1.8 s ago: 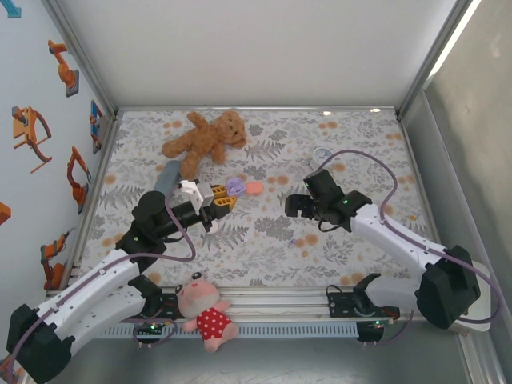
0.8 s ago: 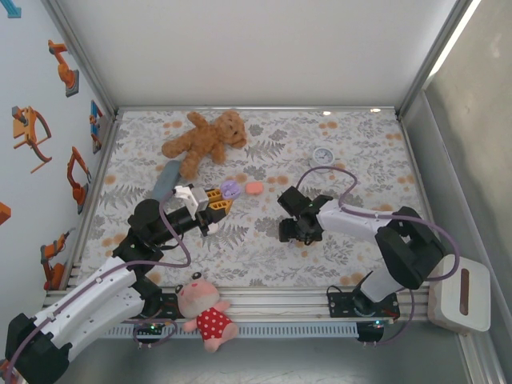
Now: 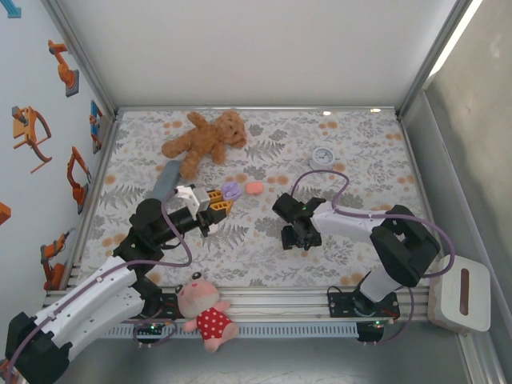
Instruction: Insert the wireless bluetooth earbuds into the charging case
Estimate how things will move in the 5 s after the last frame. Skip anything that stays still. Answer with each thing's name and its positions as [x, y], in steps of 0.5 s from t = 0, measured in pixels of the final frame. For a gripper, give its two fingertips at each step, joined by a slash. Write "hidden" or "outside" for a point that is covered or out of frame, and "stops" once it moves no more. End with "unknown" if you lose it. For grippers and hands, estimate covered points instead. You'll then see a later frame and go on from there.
purple charging case: [231, 190] [233, 191] [233, 191] [233, 191] [233, 191] [233, 191] [234, 191] [234, 188] [235, 186] [239, 182] [243, 178]
robot's left gripper: [229, 197]/[231, 202] [230, 198]/[232, 202] [230, 198]/[232, 202] [230, 198]/[232, 203] [230, 199]/[232, 203] [230, 199]/[233, 203] [231, 198]/[233, 203] [231, 195]/[234, 199] [233, 193]/[236, 197] [237, 188]/[240, 192] [241, 184]/[244, 188]
robot's right gripper: [289, 244]/[308, 242] [292, 245]/[309, 243] [289, 233]/[303, 232] [288, 240]/[298, 239] [288, 241]/[296, 239] [290, 241]/[295, 240] [290, 241]/[295, 240] [290, 235]/[294, 235] [286, 212]/[291, 211] [278, 182]/[283, 182] [259, 165]/[263, 165]

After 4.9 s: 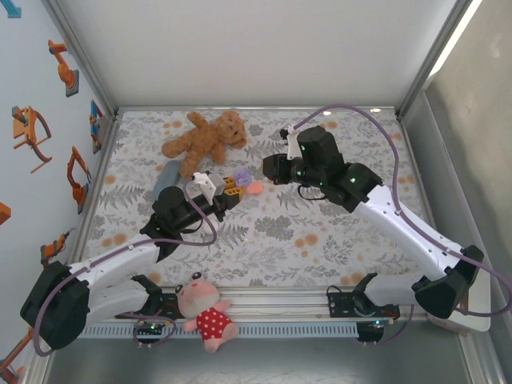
robot's right gripper: [263, 164]/[267, 164] [250, 168]/[254, 168] [249, 168]/[253, 168] [248, 167]/[252, 167] [246, 170]/[250, 169] [245, 171]/[252, 170] [247, 161]/[268, 156] [246, 168]/[267, 161] [229, 181]/[242, 175] [229, 179]/[240, 173] [234, 180]/[245, 173]

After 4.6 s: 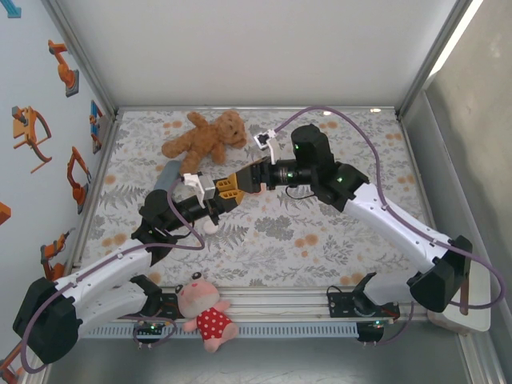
purple charging case: [241, 180] [241, 182] [240, 185] [239, 188] [239, 191] [240, 194] [240, 196] [240, 194] [245, 193] [268, 193] [281, 198]
robot's left gripper: [241, 186]/[243, 191] [241, 187]/[243, 191] [239, 188]/[241, 193] [236, 192]/[238, 196] [235, 199]/[237, 205] [236, 200]/[237, 206] [236, 201]/[238, 206] [236, 200]/[238, 205] [233, 187]/[240, 208] [209, 178]/[227, 200] [188, 181]/[216, 199]
robot's right gripper: [230, 179]/[241, 173] [236, 180]/[246, 173] [245, 182]/[258, 172] [258, 190]/[271, 167] [249, 207]/[252, 179] [246, 207]/[246, 187] [244, 204]/[243, 191] [242, 202]/[242, 194] [246, 196]/[247, 190] [270, 191]/[274, 188] [283, 199]/[287, 198]

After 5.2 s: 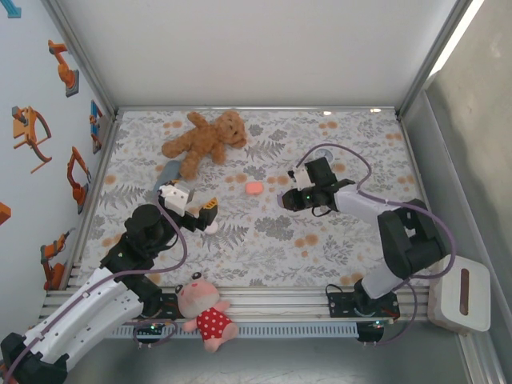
robot's left gripper: [185, 182]/[213, 199] [183, 183]/[211, 199] [175, 185]/[204, 199] [153, 190]/[185, 196] [137, 199]/[167, 194] [133, 200]/[160, 191] stops
robot's right gripper: [283, 202]/[287, 201] [279, 201]/[283, 200] [283, 197]/[291, 196] [279, 194]/[293, 187] [251, 214]/[267, 190] [225, 220]/[231, 191] [216, 230]/[214, 204] [213, 233]/[210, 211] [213, 237]/[209, 216] [213, 237]/[211, 221] [211, 234]/[209, 222]

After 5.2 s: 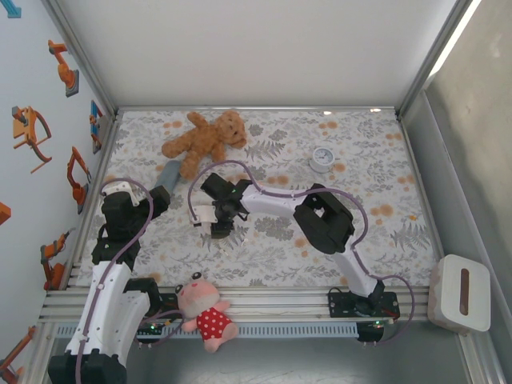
pale pink charging case: [210, 227] hidden [253, 176] [258, 175] [259, 175] [260, 178] [261, 178] [260, 178] [258, 176] [247, 180] [240, 181]
robot's left gripper: [135, 202]/[160, 190] [145, 199]/[169, 190] [179, 176]/[194, 177] [224, 178]/[229, 182] [241, 180]/[245, 185] [251, 180]/[253, 185] [258, 184]/[260, 187] [260, 185]/[261, 187] [259, 183]/[260, 185] [245, 184]/[246, 188] [238, 185]/[239, 191]
robot's right gripper: [212, 234]/[211, 221] [224, 213]/[224, 200] [248, 191]/[251, 177] [257, 182]/[262, 167] [258, 183]/[263, 168] [258, 185]/[263, 170] [259, 187]/[264, 172] [259, 187]/[264, 172] [256, 195]/[265, 169] [264, 197]/[281, 163] [247, 192]/[259, 157]

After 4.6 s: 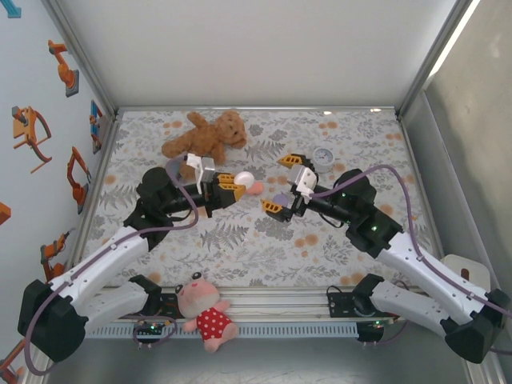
pale pink charging case: [244, 181] [239, 182] [238, 180] [237, 180] [237, 180] [225, 188] [212, 193] stops
robot's left gripper: [243, 185]/[244, 190] [238, 186]/[239, 192] [237, 185]/[238, 191] [237, 186]/[238, 191] [236, 187]/[237, 193] [224, 194]/[226, 200] [211, 198]/[214, 204] stops
robot's right gripper: [262, 199]/[278, 164] [245, 191]/[258, 157] [243, 184]/[253, 156] [242, 174]/[253, 148] [245, 169]/[257, 145] [260, 166]/[278, 152] [247, 195]/[260, 192] [226, 232]/[237, 231] [218, 242]/[228, 241] [219, 250]/[227, 249] [219, 252]/[226, 251]

